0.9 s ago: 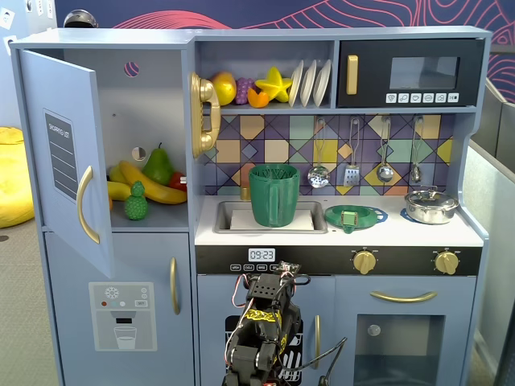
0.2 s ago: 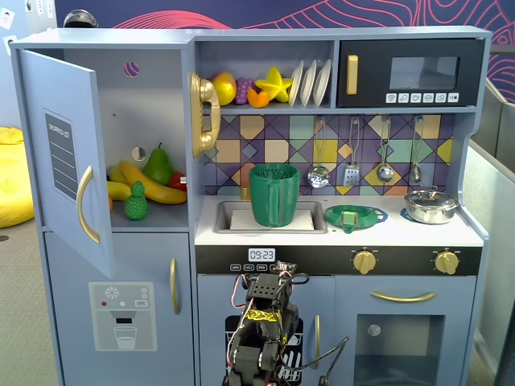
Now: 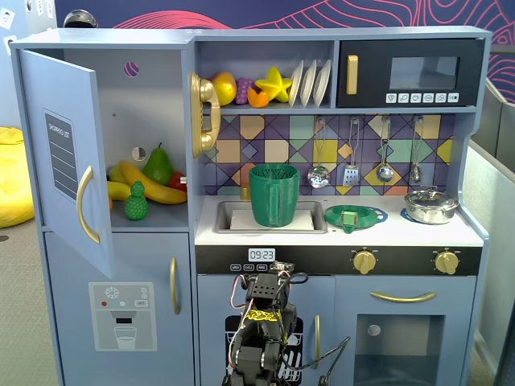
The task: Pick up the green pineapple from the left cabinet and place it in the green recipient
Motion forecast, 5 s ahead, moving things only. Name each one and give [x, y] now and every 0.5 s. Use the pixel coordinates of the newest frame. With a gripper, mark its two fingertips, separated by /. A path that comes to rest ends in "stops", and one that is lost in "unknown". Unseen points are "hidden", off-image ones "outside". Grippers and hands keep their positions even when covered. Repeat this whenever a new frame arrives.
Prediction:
green toy pineapple: [136, 202] [136, 202] [136, 202] [136, 202] [136, 202] [136, 202] [136, 202] [140, 200] [141, 198] [160, 183] hidden
gripper: [276, 339]/[277, 339] [227, 282]/[228, 282] [187, 197]/[211, 191] [168, 188]/[194, 182] [157, 202]/[184, 192] [147, 191]/[173, 181] [143, 190]/[169, 185] [144, 191]/[170, 186] [141, 191]/[148, 189] [144, 177]/[150, 173] [222, 137]/[229, 135]

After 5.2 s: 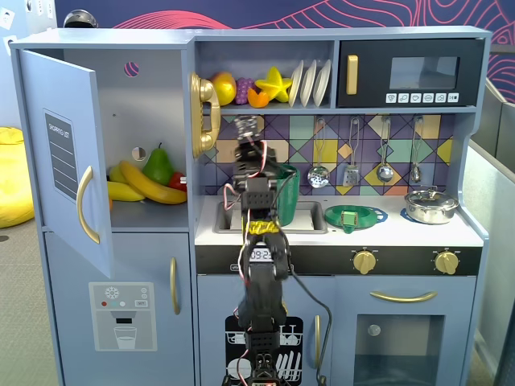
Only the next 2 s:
gripper: [249, 133]/[256, 132] [266, 141]/[272, 140] [275, 142]/[293, 142] [273, 138]/[293, 138] [268, 224]/[287, 225]

